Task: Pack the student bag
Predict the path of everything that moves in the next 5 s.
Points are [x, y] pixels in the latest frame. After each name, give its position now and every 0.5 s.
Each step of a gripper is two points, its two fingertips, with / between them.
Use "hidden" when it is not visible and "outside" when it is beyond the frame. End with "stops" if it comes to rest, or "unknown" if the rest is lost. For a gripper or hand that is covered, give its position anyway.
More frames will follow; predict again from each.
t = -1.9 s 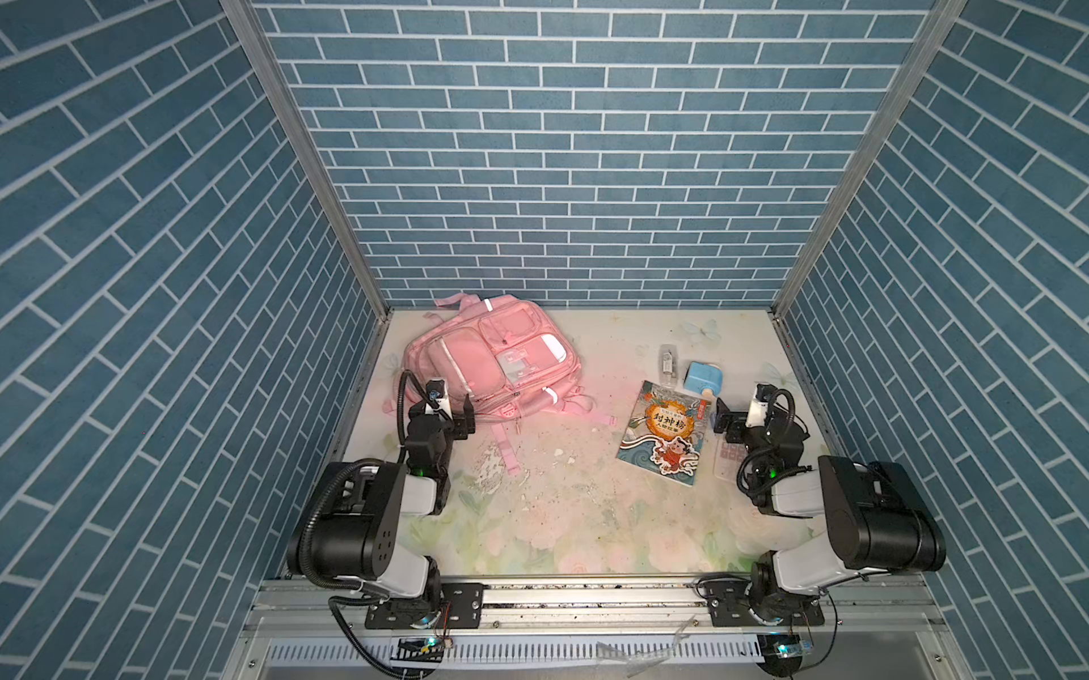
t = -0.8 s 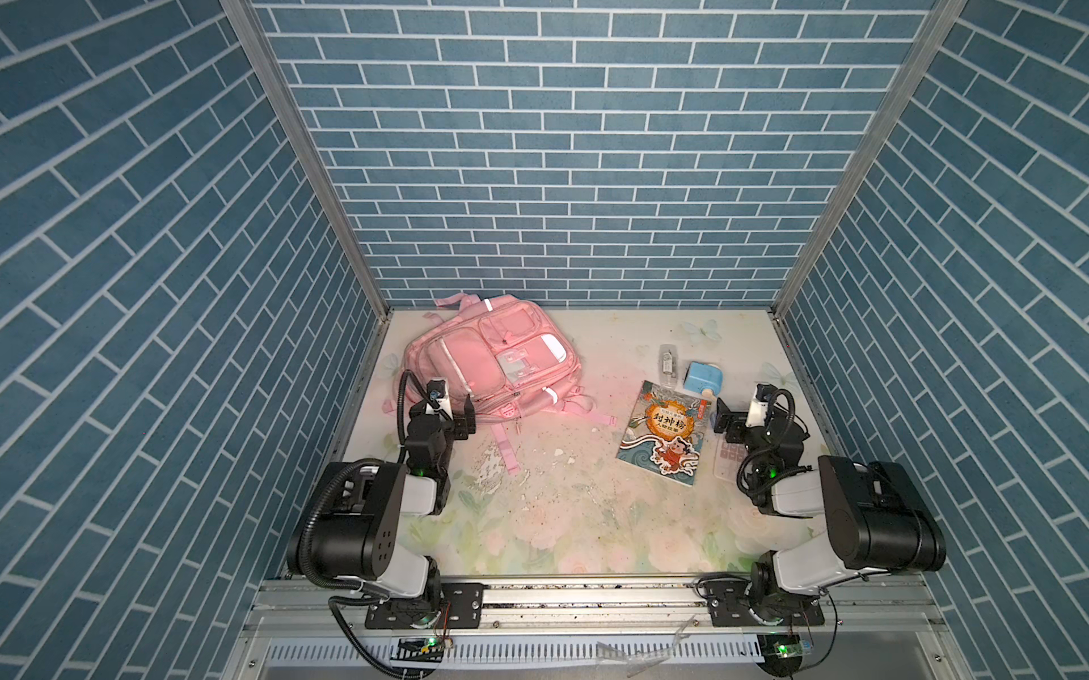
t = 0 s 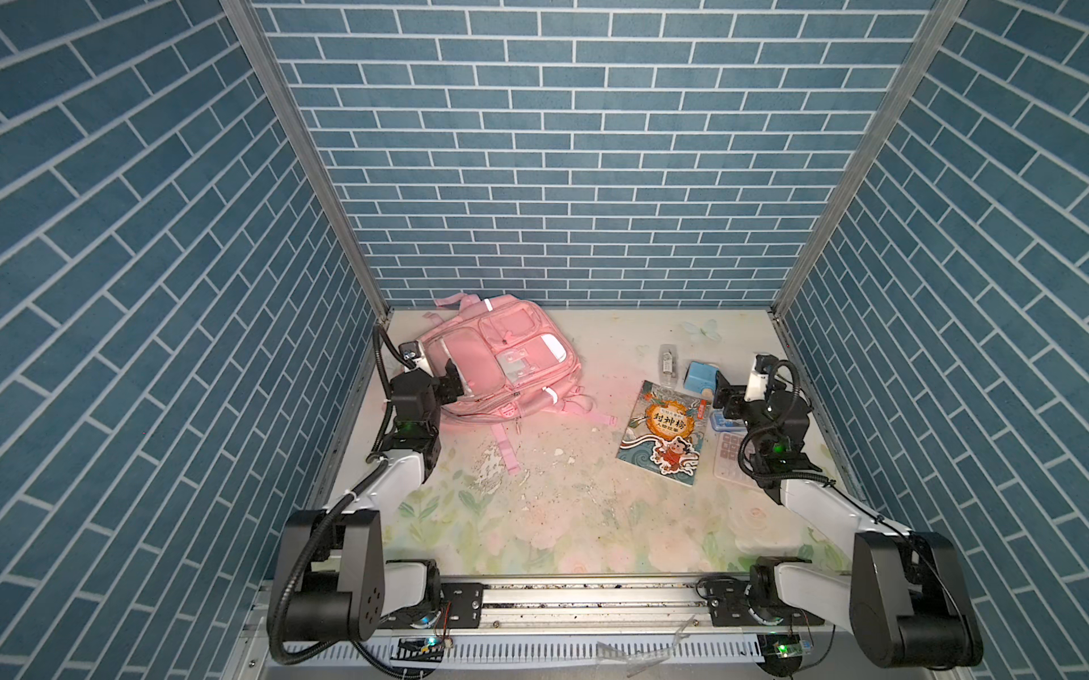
pink backpack: [492, 360] [492, 360] [492, 360] [493, 361] [497, 363] [519, 369] [519, 372] [519, 373] [516, 380] stops
left gripper: [424, 365]/[453, 362] [441, 372]/[451, 371] [431, 367]/[441, 381] [426, 368]/[437, 387] [427, 390]/[437, 403] [477, 416]/[487, 426] [482, 366]/[492, 389] [469, 348]/[471, 370] [448, 369]/[453, 388] [444, 376]/[451, 394] [465, 378]/[471, 397]
right gripper: [718, 374]/[750, 377] [676, 393]/[691, 399] [660, 389]/[670, 405] [651, 388]/[659, 406] [648, 388]/[657, 406] [646, 387]/[654, 408] [629, 385]/[638, 405] [599, 394]/[610, 410] [571, 393]/[589, 412] [568, 390]/[585, 406] [582, 389]/[595, 402]

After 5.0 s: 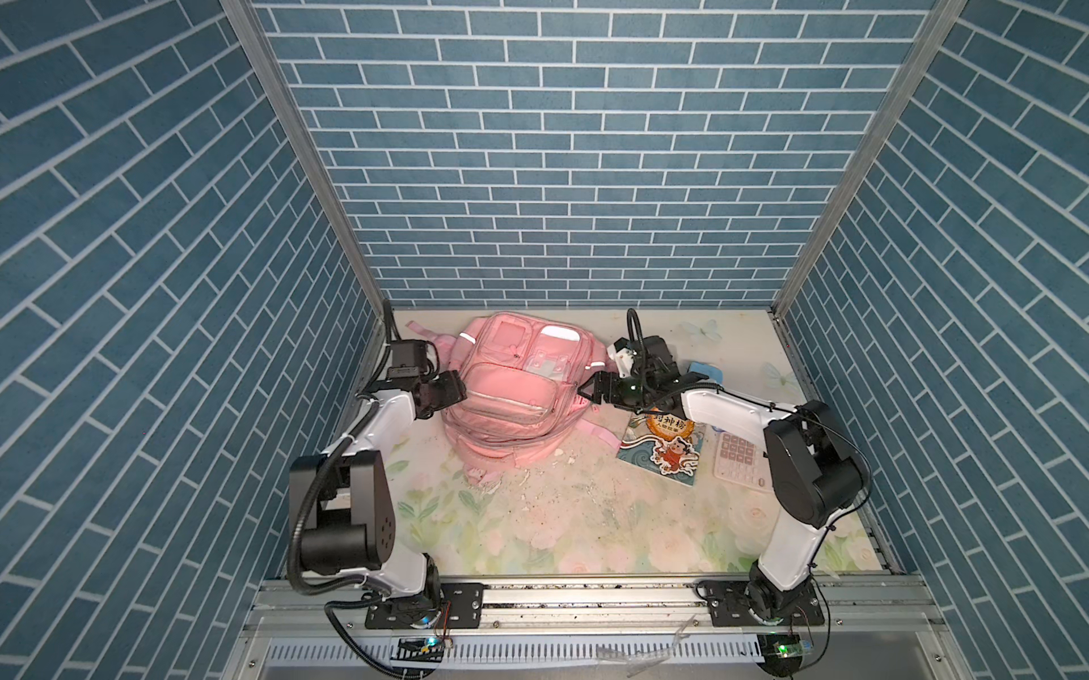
left gripper: [459, 376]/[466, 394] [543, 410]/[538, 433] [572, 433]/[561, 452] [569, 421]/[559, 440] [567, 414]/[557, 433] stops
right gripper: [578, 389]/[592, 401] [630, 386]/[640, 408] [638, 394]/[648, 416] [632, 404]/[646, 426] [616, 407]/[629, 410] [596, 400]/[606, 390] [589, 396]/[599, 385] [587, 397]/[597, 386] [589, 395]/[599, 385] [590, 391]/[598, 385] [596, 398]/[601, 395]

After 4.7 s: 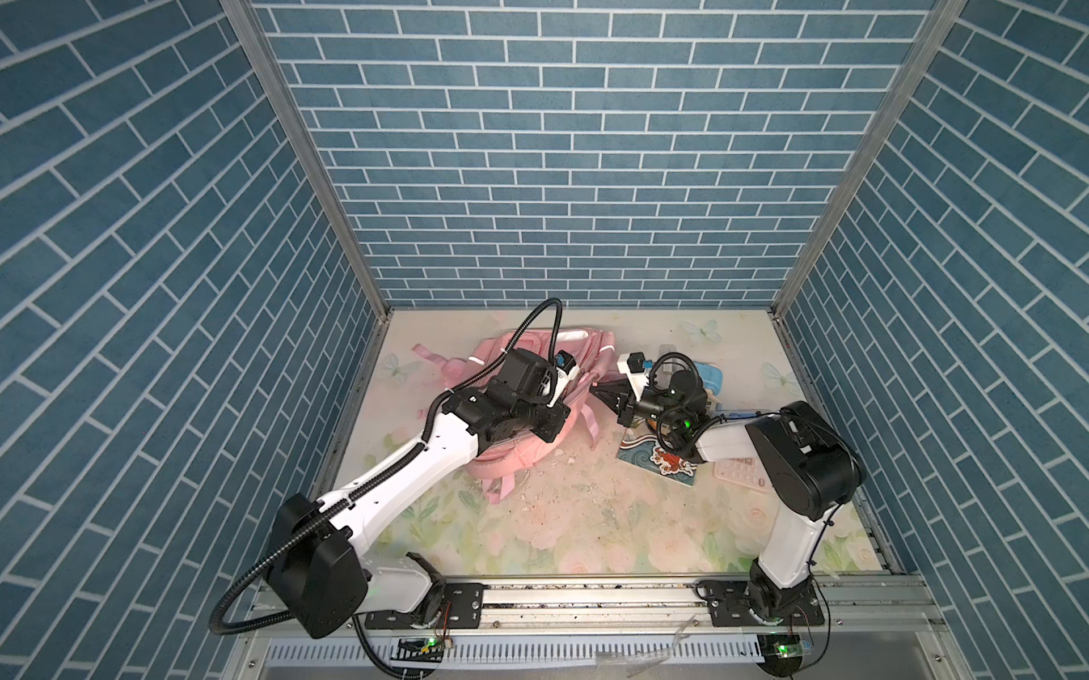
pink backpack: [524, 399] [533, 403] [543, 406] [545, 406] [547, 406] [548, 405] [548, 403] [546, 401] [544, 400] [543, 403] [544, 409]
left gripper: [567, 415]/[556, 435] [573, 408]/[562, 430] [580, 401]/[568, 425] [576, 428]/[564, 447] [572, 455]/[560, 469] [570, 466]/[558, 479] [569, 466]/[557, 481] [563, 457]/[550, 476] [572, 447]/[557, 470] [597, 427]/[582, 452] [620, 394]/[611, 417]
right gripper: [590, 389]/[596, 386] [599, 404]/[604, 400] [607, 418]/[613, 415] [612, 416]/[618, 413] [617, 414]/[622, 411] [618, 410]/[623, 406] [616, 403]/[621, 399] [603, 414]/[608, 410] [596, 422]/[601, 419] [605, 422]/[610, 419] [610, 431]/[615, 428]

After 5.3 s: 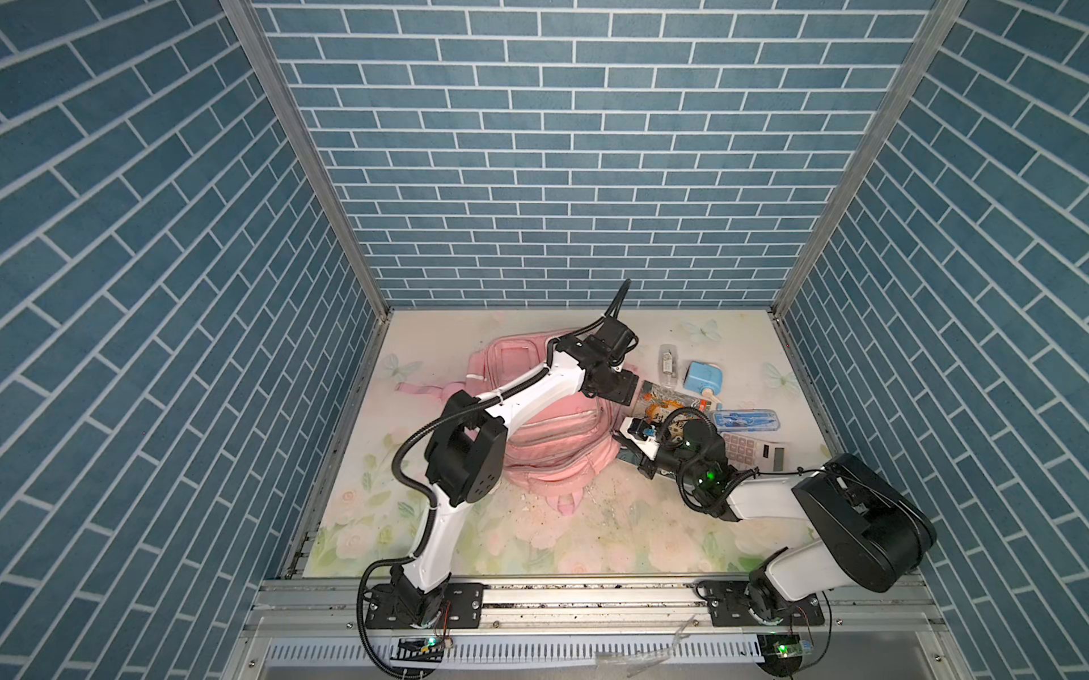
pink backpack: [544, 411] [544, 411] [543, 407] [542, 399] [539, 392] [532, 382] [528, 374] [534, 398] stops
left gripper: [636, 382]/[630, 405] [633, 391]/[626, 410] [618, 384]/[612, 399] [598, 361]/[592, 374] [594, 347]/[587, 359] [587, 330]/[580, 342] [586, 316]/[579, 328] [584, 295]/[587, 317] [594, 382]/[586, 404] [602, 419]/[591, 437] [600, 424]/[591, 438]
right gripper: [613, 435]/[618, 432] [615, 438]/[620, 435] [615, 425]/[620, 422] [608, 400]/[614, 397] [596, 402]/[601, 399] [580, 411]/[585, 408] [570, 420]/[575, 416] [589, 424]/[594, 421] [601, 432]/[606, 428] stops

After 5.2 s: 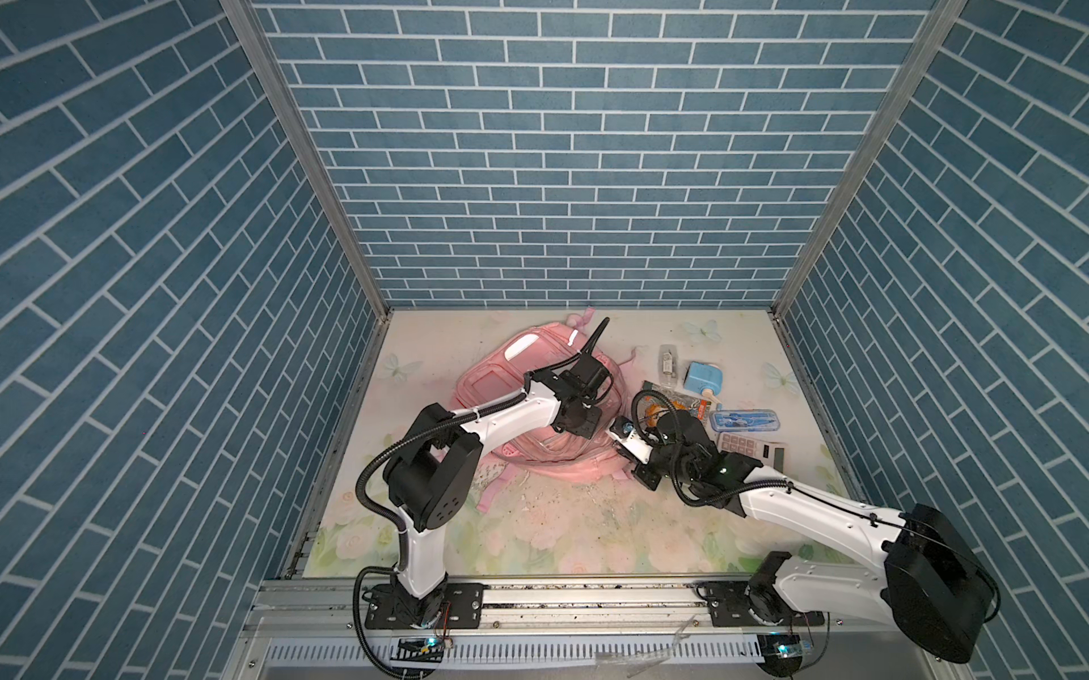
pink backpack: [541, 401] [543, 418] [543, 407] [547, 398] [556, 382] [567, 368] [575, 361] [557, 370] [522, 388] [509, 401] [497, 409]
left gripper: [597, 422]/[589, 435] [582, 405]/[577, 416] [578, 375]/[573, 385] [573, 357]/[568, 367] [570, 333]/[565, 344] [571, 313]/[566, 325] [575, 304]/[570, 316] [561, 315]/[556, 327] [533, 334]/[529, 347] [527, 351]/[522, 367] [542, 376]/[535, 398]
right gripper: [607, 433]/[613, 430] [624, 398]/[630, 394] [615, 409]/[620, 406] [598, 407]/[603, 404] [589, 408]/[595, 404] [581, 415]/[586, 411] [561, 415]/[566, 412] [563, 418]/[574, 408] [605, 416]/[620, 409] [660, 412]/[670, 430] [676, 432]/[684, 447]

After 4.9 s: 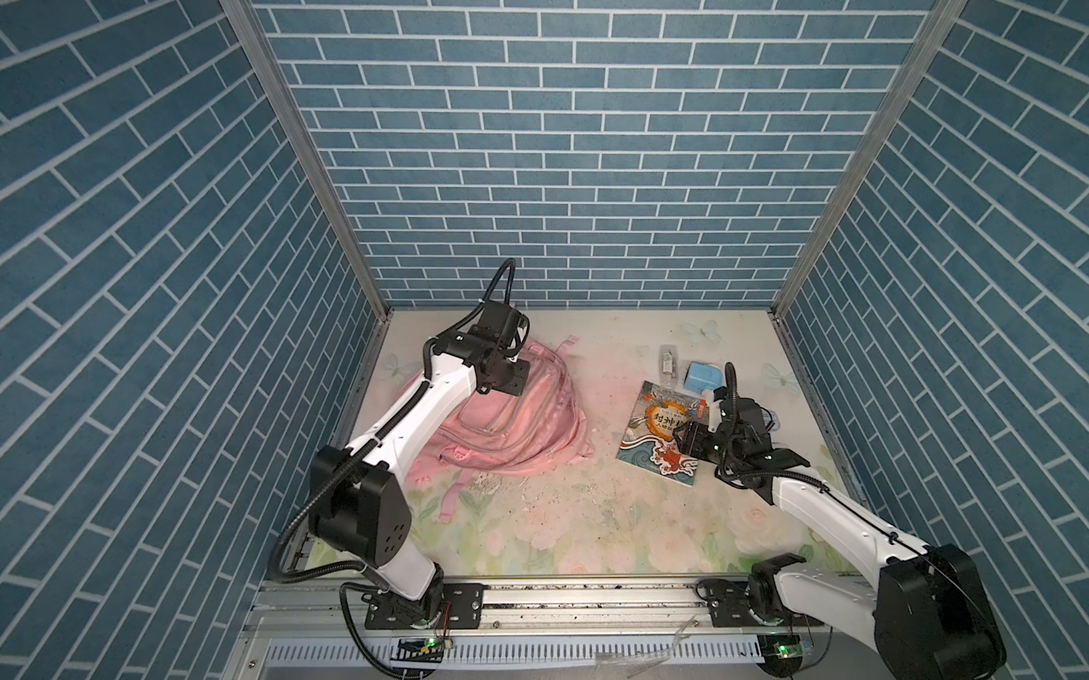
colorful picture book: [664, 432] [664, 432] [664, 432] [664, 432] [664, 432] [664, 432] [665, 432] [637, 402] [622, 392] [623, 393] [626, 406]
left gripper: [526, 372]/[519, 394] [609, 391]/[601, 413] [633, 418]/[628, 435] [643, 416]/[640, 432] [647, 418]/[643, 432] [640, 416]/[638, 428] [640, 415]/[638, 427] [629, 391]/[624, 403] [618, 390]/[611, 403] [609, 399]/[602, 410] [606, 410]/[601, 420]
right gripper: [674, 430]/[682, 445] [684, 442]/[692, 456] [682, 447]/[689, 457] [677, 445]/[684, 456] [670, 444]/[679, 454] [667, 444]/[676, 454] [667, 445]/[676, 455] [673, 431]/[687, 448] [672, 415]/[688, 440] [665, 406]/[687, 437] [659, 403]/[687, 432]

